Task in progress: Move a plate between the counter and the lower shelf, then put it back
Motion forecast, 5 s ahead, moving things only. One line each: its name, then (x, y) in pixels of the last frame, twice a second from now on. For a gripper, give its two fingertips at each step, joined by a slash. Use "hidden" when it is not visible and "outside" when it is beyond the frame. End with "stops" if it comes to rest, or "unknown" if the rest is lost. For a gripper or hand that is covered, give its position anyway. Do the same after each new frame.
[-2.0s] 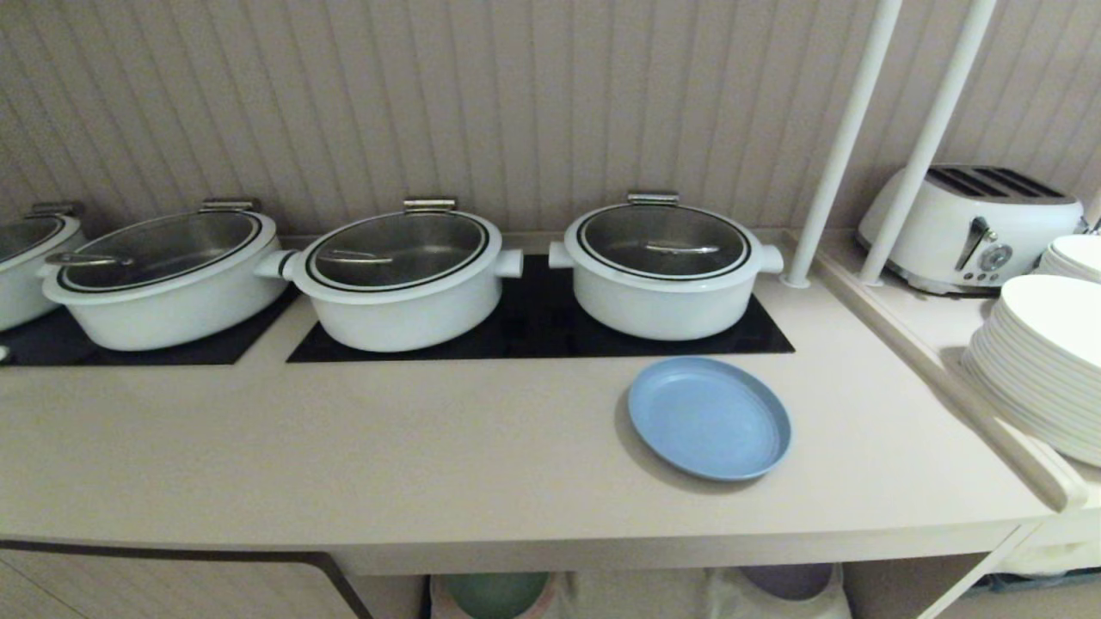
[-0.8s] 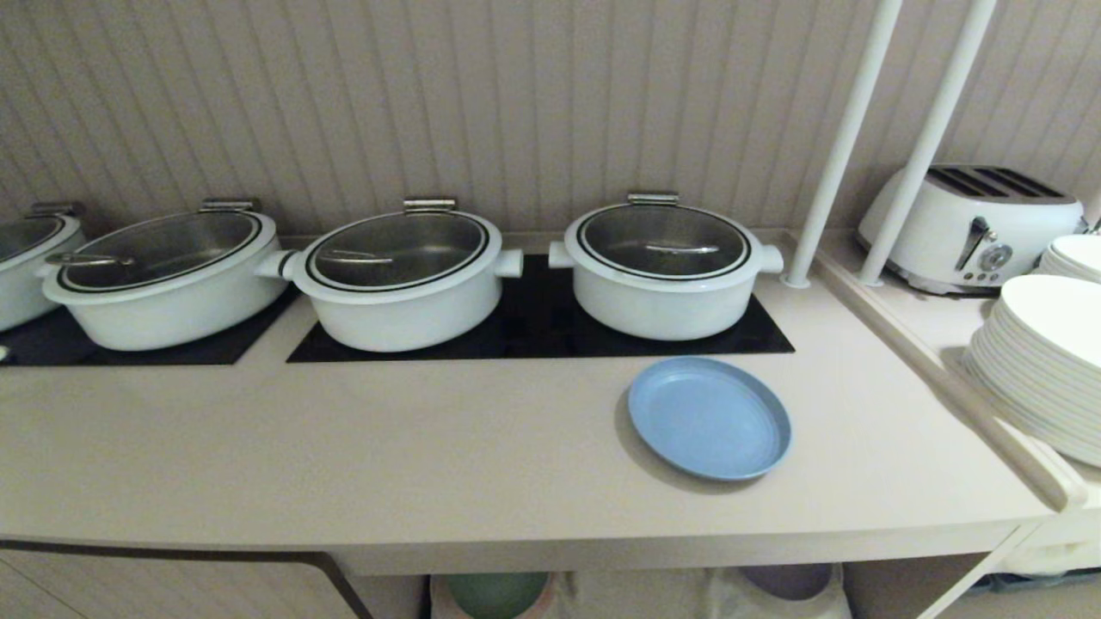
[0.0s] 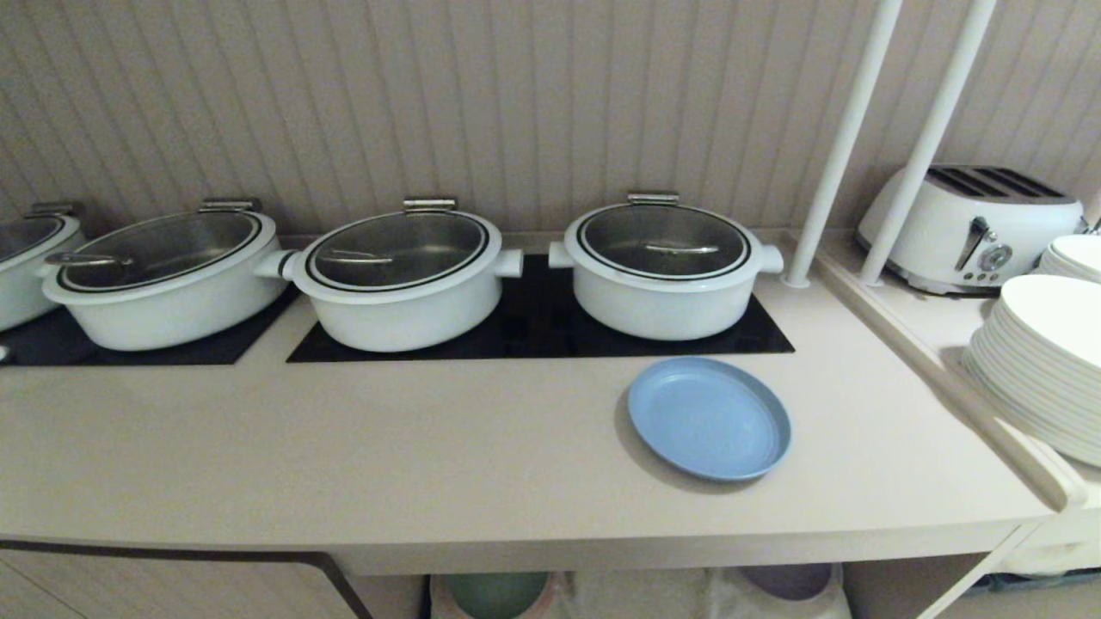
robot's right gripper: outside outside (1090, 402)/(1095, 402) (983, 329)/(986, 328) (951, 358)/(954, 358) (902, 384)/(905, 384) (826, 382)/(829, 382) (803, 404)/(806, 404) (787, 413)/(817, 409) (767, 418)/(822, 410) (755, 427)/(819, 417)

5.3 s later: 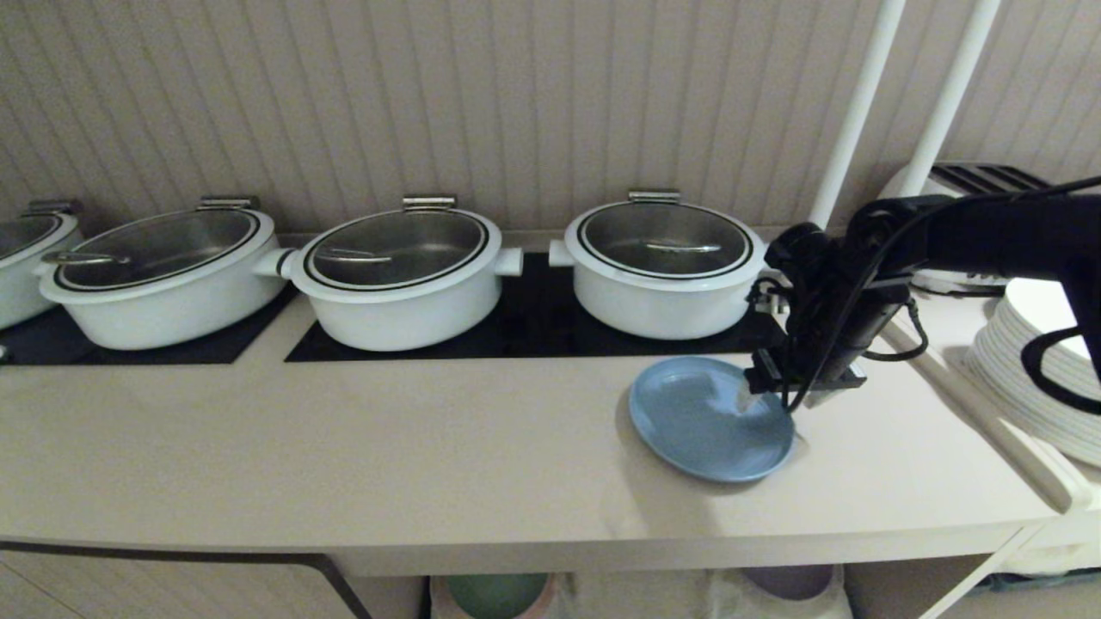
blue plate: (709, 418) (709, 418) (709, 418) (709, 418) (709, 418) (701, 418) (702, 419) (705, 420) (718, 428) (732, 436) (759, 459)
robot's right gripper: (739, 422)/(808, 415) (729, 425)/(801, 421) (726, 421)/(798, 420) (725, 422)/(798, 421) (727, 424)/(797, 423) (749, 423)/(773, 423) (762, 418)/(766, 418) (773, 423)/(777, 423) (789, 426)/(793, 426) (808, 434)/(812, 435) (835, 442)/(840, 442)

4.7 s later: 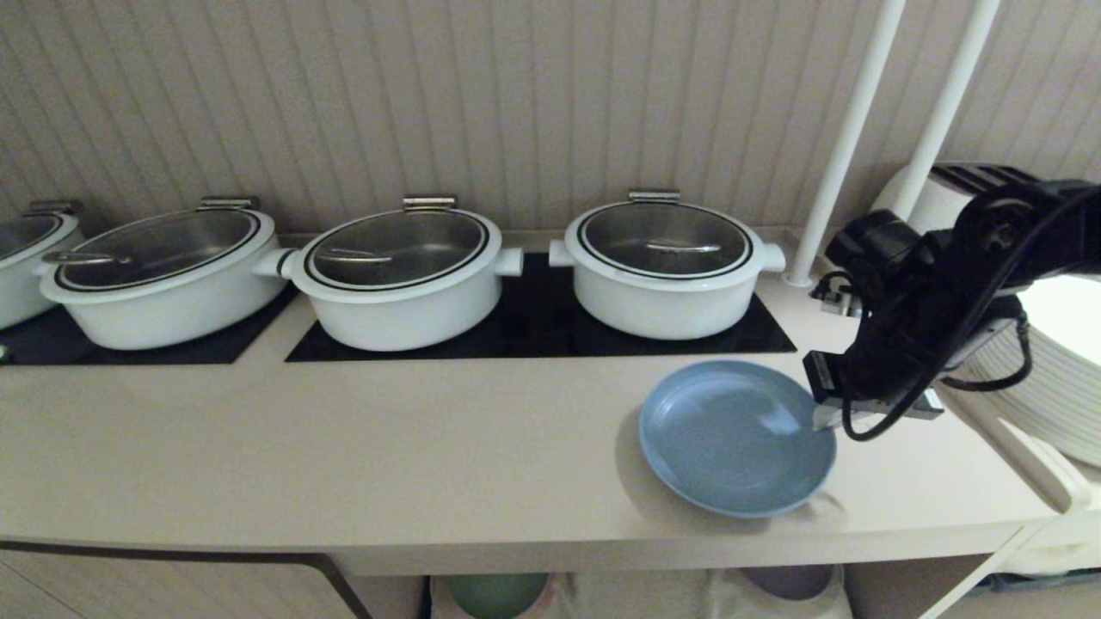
blue plate: (736, 438) (770, 470) (805, 502) (840, 541) (876, 597) (898, 617) stops
robot's right gripper: (816, 436)/(821, 436) (846, 448)/(851, 449) (896, 488)/(901, 489) (954, 553)/(960, 554) outside outside outside outside stops

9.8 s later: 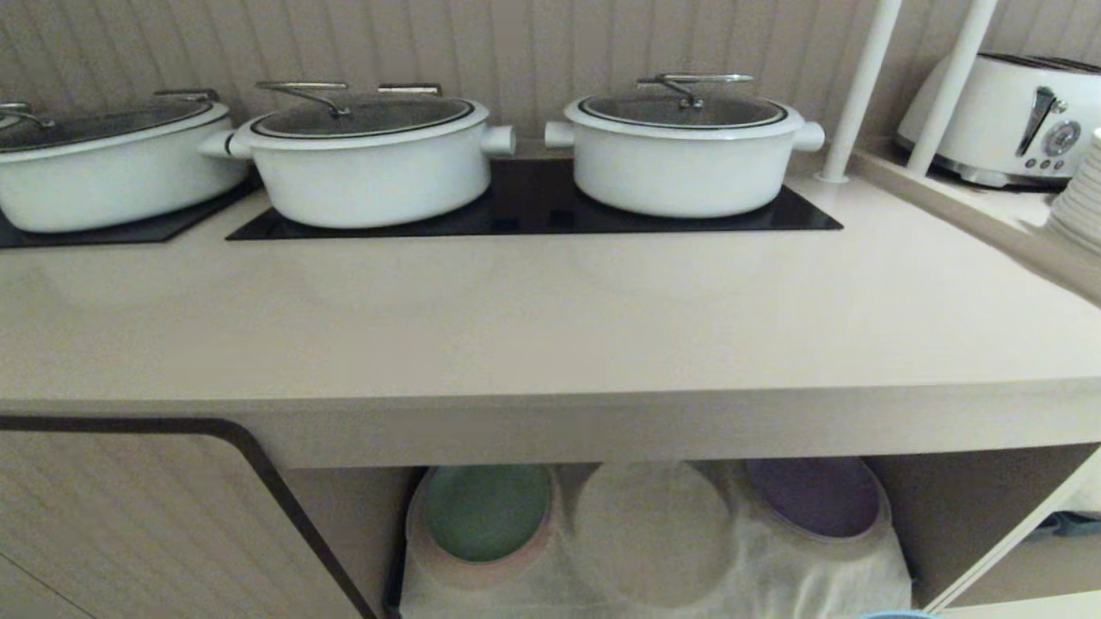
blue plate: (919, 617) (917, 617) (917, 617) (917, 617) (917, 617) (912, 617) (878, 617) (828, 598) (772, 555) (733, 513) (707, 475)
robot's right gripper: outside outside outside outside outside outside outside outside (859, 593)/(864, 595) (813, 543)/(817, 545) (784, 514)/(788, 516)

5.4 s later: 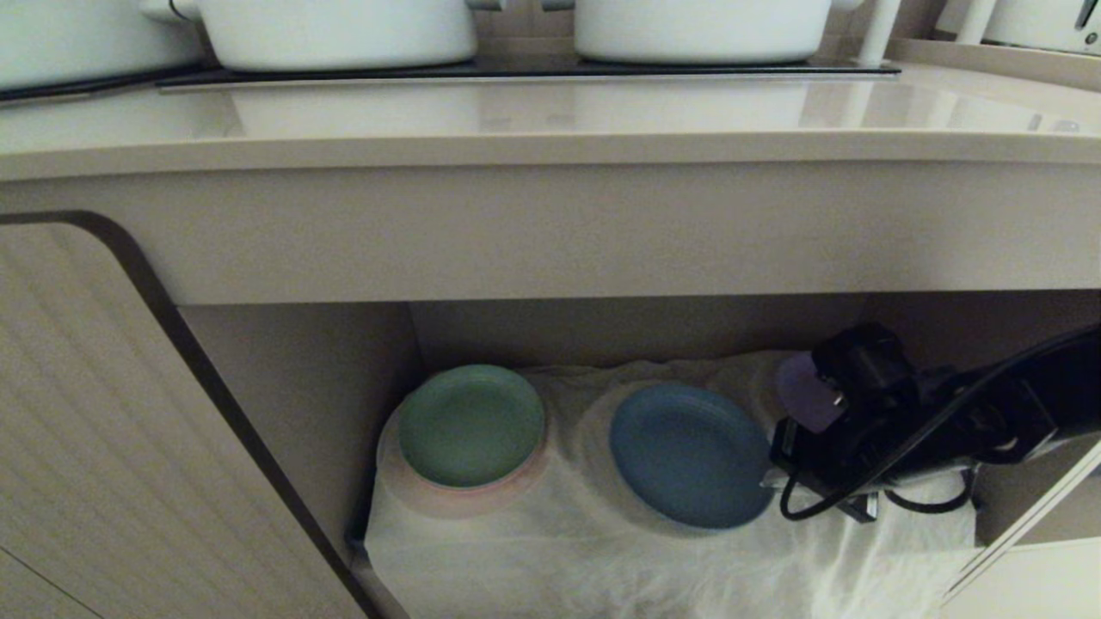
robot's right gripper: (763, 496)/(767, 498) (751, 490)/(754, 492) (748, 498)/(752, 500) (743, 493)/(746, 495) (730, 488)/(753, 502) (719, 482)/(769, 510) (717, 482)/(783, 519) (727, 495)/(803, 533) (745, 531)/(830, 568) (799, 582)/(865, 606) outside

